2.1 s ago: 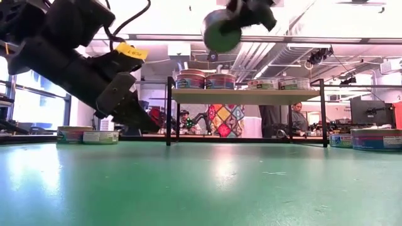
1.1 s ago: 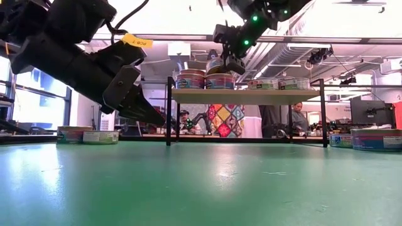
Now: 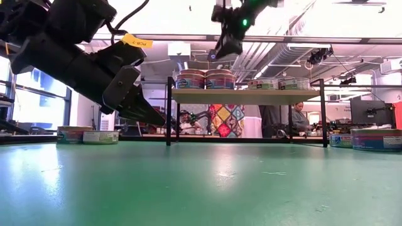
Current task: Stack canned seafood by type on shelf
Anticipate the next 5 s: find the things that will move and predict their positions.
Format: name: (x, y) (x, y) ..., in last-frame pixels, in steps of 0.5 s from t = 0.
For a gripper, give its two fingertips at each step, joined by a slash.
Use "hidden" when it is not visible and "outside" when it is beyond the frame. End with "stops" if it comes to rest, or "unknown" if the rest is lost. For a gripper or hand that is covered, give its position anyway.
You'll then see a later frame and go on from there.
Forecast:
green and white tuna can: (100, 137) (100, 137) (100, 137) (109, 138) (123, 139) (156, 142) (182, 144) stops
robot's left gripper: (164, 122)/(164, 122) (160, 123)/(160, 123) (116, 117)/(116, 117) (106, 125)/(106, 125) (117, 140)/(117, 140) (152, 139)/(152, 139) (218, 114)/(218, 114) (179, 137)/(179, 137) (182, 122)/(182, 122) (179, 137)/(179, 137) (182, 125)/(182, 125)
robot's right gripper: (214, 59)/(215, 49) (234, 62)/(226, 64) (271, 115)/(264, 113) (270, 115)/(268, 111) (268, 112)/(267, 110) (266, 109)/(265, 108) (266, 109)/(264, 109) (265, 108)/(264, 108) (264, 105)/(262, 105) stops

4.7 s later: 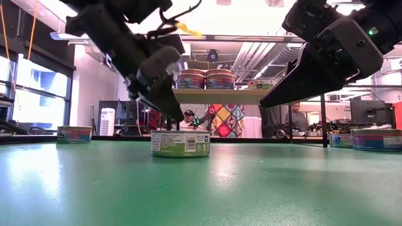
green and white tuna can: (180, 144) (183, 144) (185, 144) (189, 140) (192, 134) (196, 129) (190, 134) (189, 139) (195, 143) stops
robot's left gripper: (182, 121)/(182, 121) (184, 133)/(184, 133) (189, 133)/(189, 133) (192, 132)/(192, 132) (192, 135)/(192, 135) (183, 144)/(183, 144) (187, 136)/(187, 136) (192, 126)/(192, 126) (199, 129)/(199, 129) (203, 134)/(203, 134) (206, 120)/(206, 120)
robot's right gripper: (264, 104)/(261, 105) (263, 104)/(261, 105) (248, 93)/(242, 94) (215, 119)/(209, 106) (212, 127)/(208, 113) (211, 125)/(208, 111) (233, 123)/(233, 110) (238, 121)/(237, 109) (242, 120)/(240, 108) stops

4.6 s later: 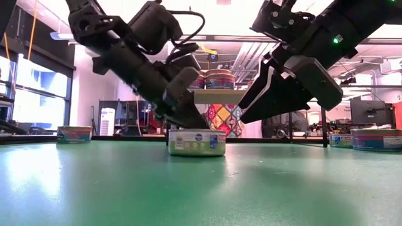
green and white tuna can: (197, 143) (197, 144) (199, 144) (200, 139) (201, 133) (209, 128) (236, 86) (260, 38) (255, 63) (256, 78) (258, 82)
robot's left gripper: (204, 139)/(204, 139) (203, 125)/(203, 125) (205, 131)/(205, 131) (211, 144)/(211, 144) (212, 143)/(212, 143) (211, 144)/(211, 144) (186, 132)/(186, 132) (186, 130)/(186, 130) (189, 126)/(189, 126) stops
robot's right gripper: (242, 120)/(241, 108) (242, 121)/(241, 108) (241, 119)/(239, 108) (231, 119)/(228, 108) (218, 151)/(213, 127) (205, 136)/(208, 120) (251, 87)/(251, 80) (261, 35)/(262, 30) (254, 66)/(253, 61) (255, 80)/(254, 74) (257, 81)/(256, 74)

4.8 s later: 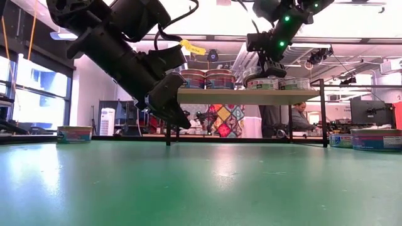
blue and pink seafood can: (378, 139) (378, 139) (378, 139) (378, 139) (377, 139) (374, 140) (362, 137) (348, 132) (339, 130) stops
robot's right gripper: (257, 81)/(255, 74) (258, 79)/(256, 69) (258, 63)/(258, 55) (363, 94)/(350, 94) (361, 112)/(361, 112) (366, 130)/(366, 130) (340, 131)/(340, 131) (335, 89)/(334, 89) (347, 102)/(345, 101) (345, 108)/(341, 107) (350, 128)/(345, 127)

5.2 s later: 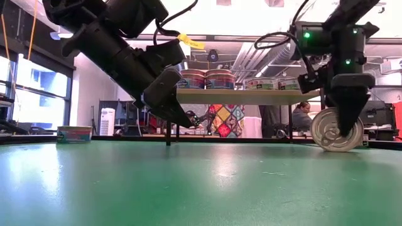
blue and pink seafood can: (337, 129) (306, 113) (274, 96) (242, 79) (243, 73) (238, 71) (214, 57) (189, 50) (186, 58) (189, 61) (191, 62)
robot's left gripper: (190, 124)/(190, 124) (199, 105)/(199, 105) (213, 62)/(209, 72) (229, 30)/(215, 71) (241, 48)/(230, 83) (235, 53)/(229, 78) (207, 55)/(206, 74) (184, 29)/(185, 41) (187, 47)/(187, 60) (190, 50)/(190, 64) (186, 53)/(188, 68)
robot's right gripper: (344, 136)/(340, 136) (286, 102)/(282, 109) (262, 65)/(253, 88) (239, 68)/(233, 90) (241, 61)/(235, 84) (238, 57)/(229, 92) (239, 64)/(232, 92) (264, 91)/(266, 100) (267, 83)/(270, 92) stops

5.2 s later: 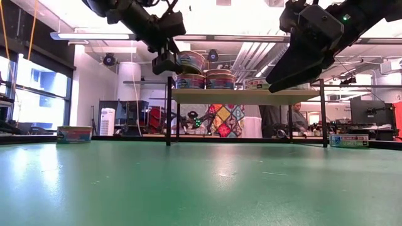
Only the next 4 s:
blue and pink seafood can: (74, 134) (74, 134) (74, 134) (74, 134) (74, 134) (74, 134) (75, 134) (83, 135) (95, 137)
robot's left gripper: (181, 53)/(184, 69) (176, 52)/(179, 66) (172, 60)/(178, 72) (168, 64)/(174, 76) (133, 64)/(142, 73) (74, 102)/(85, 107) (78, 121)/(78, 121) (80, 133)/(80, 133) (91, 134)/(91, 134)
robot's right gripper: (267, 82)/(270, 91) (266, 81)/(269, 90) (266, 80)/(269, 90) (266, 80)/(269, 90) (264, 83)/(268, 92) (262, 93)/(262, 98) (259, 89)/(259, 95) (260, 88)/(259, 95) (268, 83)/(263, 91)

